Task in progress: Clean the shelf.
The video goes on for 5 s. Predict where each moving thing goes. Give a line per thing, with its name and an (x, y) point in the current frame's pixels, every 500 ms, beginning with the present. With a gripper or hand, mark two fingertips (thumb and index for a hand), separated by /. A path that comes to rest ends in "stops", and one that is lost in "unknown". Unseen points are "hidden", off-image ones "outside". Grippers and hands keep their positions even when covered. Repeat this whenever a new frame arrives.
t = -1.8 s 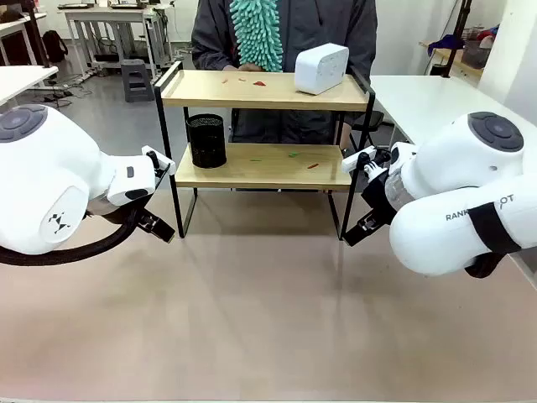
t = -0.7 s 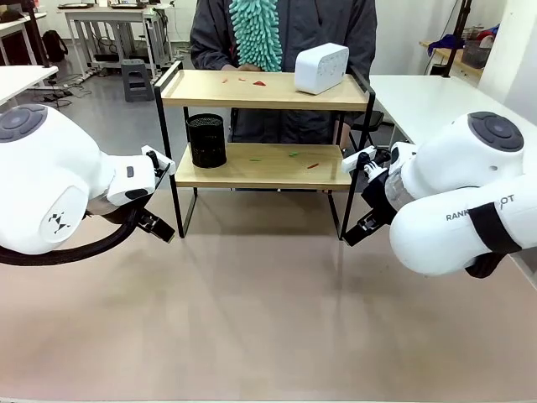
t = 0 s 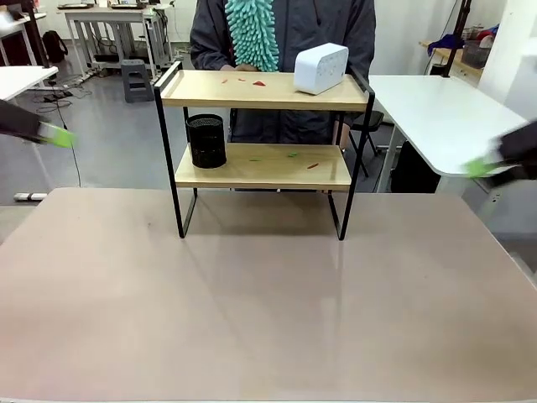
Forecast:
teal microfiber duster: (252, 30) (233, 30) (170, 27) (124, 83) (123, 83) (121, 82) (122, 86) (122, 87) (123, 88) (123, 92) (95, 101)
hand on the left: (239, 65)/(255, 69) (227, 60)/(239, 65) (182, 59)/(195, 68) (169, 63)/(167, 74) (167, 63)/(166, 74) (166, 62)/(165, 74) (168, 64)/(167, 76) (168, 65)/(167, 76) (170, 65)/(168, 78) (176, 70)/(173, 88) (207, 106)/(204, 119)
hand on the right: (337, 148)/(340, 160) (336, 148)/(339, 160) (336, 149)/(339, 160) (337, 148)/(340, 160) (337, 148)/(339, 160) (336, 148)/(339, 160) (337, 148)/(340, 160) (339, 149)/(341, 161) (340, 151)/(342, 163) (342, 162)/(344, 174) (346, 168)/(348, 182)
robot's left gripper: (53, 141)/(32, 139) outside outside outside outside (19, 40)/(29, 90) (103, 73)/(104, 117) (105, 81)/(105, 115) (109, 97)/(109, 106) (109, 99)/(110, 105) (79, 106)/(80, 112)
robot's right gripper: (505, 186)/(485, 170) outside outside stops

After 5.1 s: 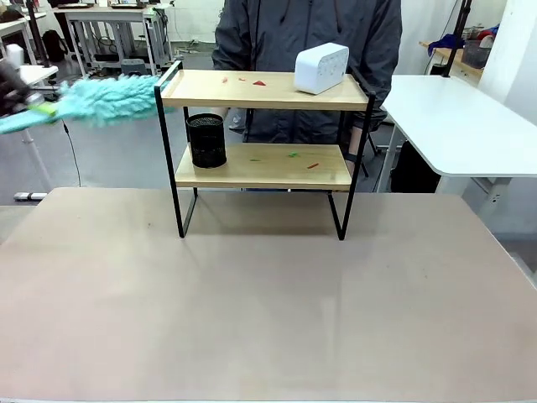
teal microfiber duster: (88, 103) (42, 227) (42, 226) (42, 225) (43, 228) (49, 244) (121, 214) (170, 193) (175, 183) (192, 162) (208, 151)
black mesh pen holder: (206, 140) (206, 140) (206, 140) (206, 140) (213, 126) (246, 55) (248, 45) (247, 42) (252, 34) (264, 30) (277, 27)
hand on the left: (214, 115)/(211, 126) outside outside (233, 121)/(197, 115) (229, 117)/(191, 109) (240, 41)/(240, 50) (236, 31)/(244, 43) (233, 28)/(242, 40) (240, 19)/(249, 31) (254, 16)/(263, 28) (269, 13)/(277, 26)
hand on the right: (347, 169)/(349, 183) outside outside (328, 153)/(331, 167) (329, 153)/(331, 167) (327, 152)/(330, 166) (326, 155)/(329, 169) (326, 155)/(329, 169) (328, 152)/(331, 166) (334, 157)/(336, 171) (342, 166)/(345, 180)
robot's left gripper: (52, 118)/(53, 124) outside outside outside outside outside outside (150, 219)/(146, 222) (142, 222)/(137, 224) (178, 184)/(173, 187) (201, 174)/(196, 177)

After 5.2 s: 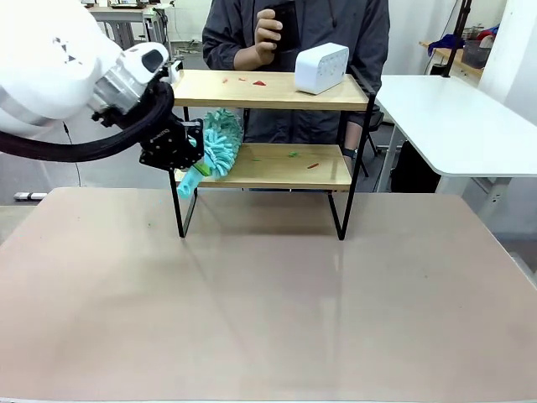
teal microfiber duster: (213, 149) (248, 159) (284, 168) (268, 212) (211, 232) (144, 189) (77, 147) (10, 105) (18, 129) (13, 119) (13, 110)
black mesh pen holder: (281, 27) (285, 28) (287, 29) (286, 32) (284, 33) (284, 33) (284, 34) (284, 34) (242, 100) (216, 135) (216, 135)
white rounded box: (321, 69) (321, 69) (321, 69) (321, 69) (321, 69) (321, 69) (321, 69) (321, 69) (321, 69) (321, 69) (309, 52)
thin green scrap: (255, 160) hidden hidden (317, 269) stops
bright green scrap: (293, 154) (293, 154) hidden (375, 191) (398, 293) stops
thin red scrap: (313, 165) (313, 165) hidden (345, 262) stops
hand on the left: (273, 13)/(281, 25) (276, 15)/(285, 28) (279, 18)/(288, 30) (279, 22)/(288, 34) (278, 22)/(286, 34) (277, 22)/(286, 35) (277, 23)/(286, 35) (277, 23)/(285, 35) (252, 86)/(232, 93) (278, 70)/(270, 58) (294, 28)/(309, 14)
robot's left gripper: (208, 174)/(203, 177) (239, 187)/(234, 188) (267, 195)/(262, 197) (234, 227)/(230, 227) (151, 244)/(150, 243) (96, 245)/(97, 244) outside outside outside outside outside

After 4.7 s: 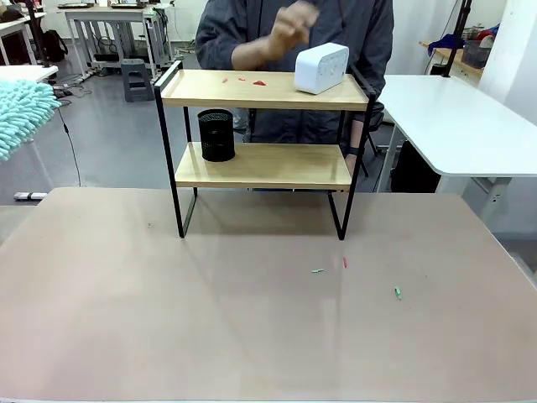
teal microfiber duster: (13, 119) (13, 103) (13, 87) (96, 17) (140, 29) (160, 48) (176, 58) (202, 70) (209, 81) (201, 98) (193, 111)
white rounded box: (321, 69) (301, 40) (281, 12) (256, 8) (250, 14) (255, 12) (277, 7) (294, 3) (300, 2) stops
triangular red scrap: (259, 83) (259, 83) (259, 83) (259, 83) (259, 83) (259, 83) (259, 83) (259, 83) (285, 112) (299, 210) (300, 293)
small pinkish-red scrap: (225, 81) (225, 81) (225, 81) (225, 81) (225, 81) (225, 81) (225, 81) hidden (270, 138) (267, 204) (263, 271)
small pinkish-red scrap: (243, 80) (243, 80) (243, 80) (243, 80) (243, 80) (243, 80) (243, 80) (243, 80) (268, 115) (290, 195) (300, 257)
hand on the left: (305, 37)/(317, 15) (286, 23)/(304, 13) (266, 8)/(291, 11) (244, 3)/(268, 0) (239, 14)/(263, 8) (243, 10)/(268, 4) (265, 2)/(291, 1) (281, 0)/(307, 0) (287, 0)/(313, 0) (289, 0)/(315, 0) (291, 0)/(317, 0)
hand on the right: (347, 169)/(349, 183) (344, 167)/(347, 181) (341, 165)/(344, 179) (331, 153)/(334, 167) (331, 156)/(333, 170) (332, 155)/(334, 169) (339, 162)/(342, 176) (347, 169)/(349, 183) (350, 173)/(353, 187) stops
robot's left gripper: outside outside outside (108, 27)/(105, 35) (139, 44)/(135, 51) (158, 79)/(153, 84) (170, 72)/(164, 76) (195, 86)/(189, 89) (185, 91)/(181, 95) (123, 101)/(122, 106) (123, 101)/(122, 106)

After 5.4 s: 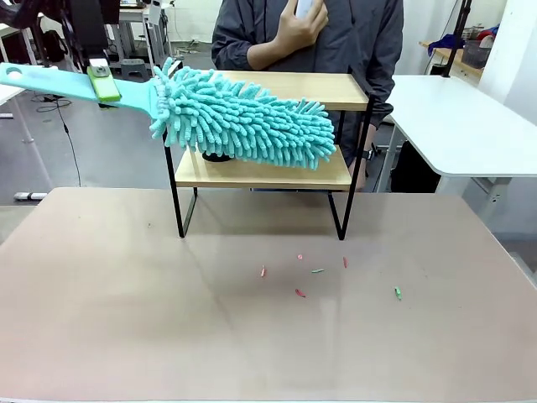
teal microfiber duster: (193, 111) (193, 114) (168, 72) (62, 56) (42, 113) (43, 118) (43, 117) (33, 70) (69, 89) (139, 182) (175, 236)
white rounded box: (305, 2) (308, 3) (309, 3) (314, 6) (329, 28) (324, 68) stops
hand on the left: (293, 0)/(320, 0) (296, 0)/(323, 0) (297, 0)/(324, 0) (300, 1)/(324, 6) (309, 7)/(318, 34) (322, 35)/(308, 31) (309, 114)/(300, 118) (268, 144)/(264, 159) (243, 154)/(237, 169) outside (244, 154)/(239, 170)
robot's left gripper: (123, 101)/(122, 106) (113, 104)/(113, 109) (89, 80)/(91, 84) outside outside outside outside outside outside (14, 182)/(20, 183) (43, 207)/(52, 209)
robot's right gripper: outside outside outside outside outside outside outside outside (523, 132)/(530, 88) (493, 161)/(498, 124) (398, 160)/(392, 131)

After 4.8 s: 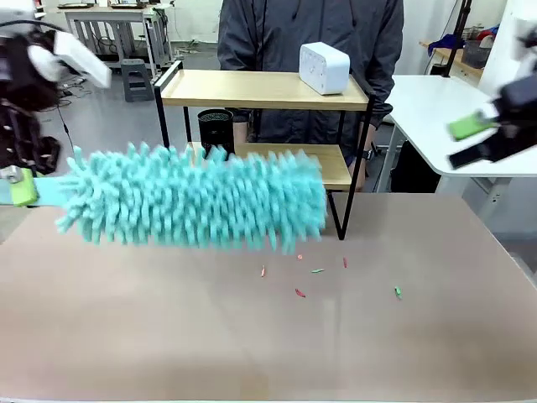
teal microfiber duster: (147, 196) (199, 243) (224, 214) (242, 203) (244, 205) (249, 200) (269, 189) (382, 140) (490, 69) (497, 90) (479, 134)
hand on the right: (353, 175)/(356, 189) (353, 175)/(356, 189) (353, 175)/(356, 189) outside outside outside outside outside (352, 175)/(355, 189) (377, 162)/(371, 175) (408, 146)/(392, 158)
robot's left gripper: (25, 201)/(33, 203) (88, 221)/(94, 223) (112, 175)/(119, 178) (131, 178)/(138, 181) (132, 178)/(139, 180) (120, 169)/(149, 179) (105, 122)/(149, 141) outside/(9, 59) (4, 46)/(24, 66) outside/(20, 66) outside/(20, 67)
robot's right gripper: (457, 165)/(456, 133) (326, 177)/(315, 152) (309, 234)/(296, 218) (305, 244)/(295, 235) (299, 245)/(297, 243) (300, 247)/(298, 245) (314, 237)/(313, 235) (455, 189)/(460, 183) outside (473, 177)/(473, 170) (456, 193)/(455, 186)

